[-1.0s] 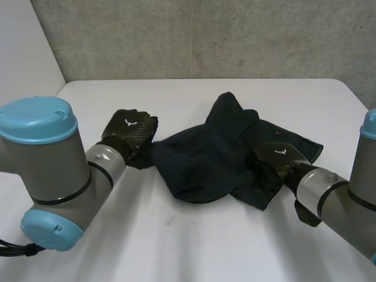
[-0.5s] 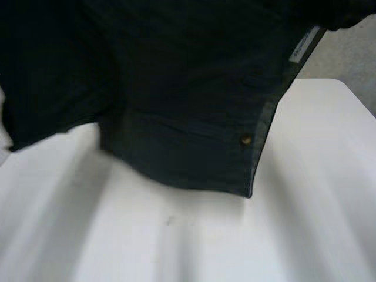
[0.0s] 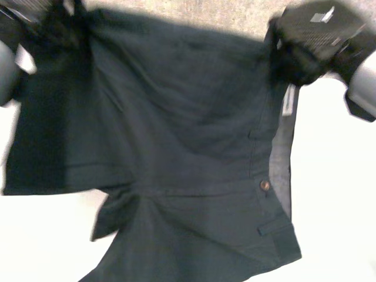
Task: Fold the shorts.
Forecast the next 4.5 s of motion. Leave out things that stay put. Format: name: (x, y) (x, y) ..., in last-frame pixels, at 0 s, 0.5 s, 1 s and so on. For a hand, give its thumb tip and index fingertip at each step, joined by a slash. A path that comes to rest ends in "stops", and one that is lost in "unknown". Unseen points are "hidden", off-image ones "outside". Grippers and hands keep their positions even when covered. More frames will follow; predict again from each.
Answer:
dark shorts: (162, 156) (191, 167) (191, 176) (191, 176) (191, 175) (191, 176) (191, 176) (191, 176) (193, 187) (196, 204)
left robot hand: (76, 35)/(82, 15) (141, 68)/(149, 19) (133, 136)/(142, 89) (129, 264)/(141, 232) (119, 263)/(135, 220) (119, 241)/(129, 200) (123, 251)/(135, 214) (128, 261)/(141, 229) (127, 270)/(138, 242) (122, 279)/(131, 254)
right robot hand: (282, 73)/(271, 47) (253, 99)/(251, 48) (269, 146)/(255, 100) (278, 222)/(256, 187) (271, 209)/(258, 187) (270, 207)/(257, 188) (274, 204)/(262, 184) (278, 201)/(267, 181) (284, 217)/(272, 197) (293, 247)/(277, 226)

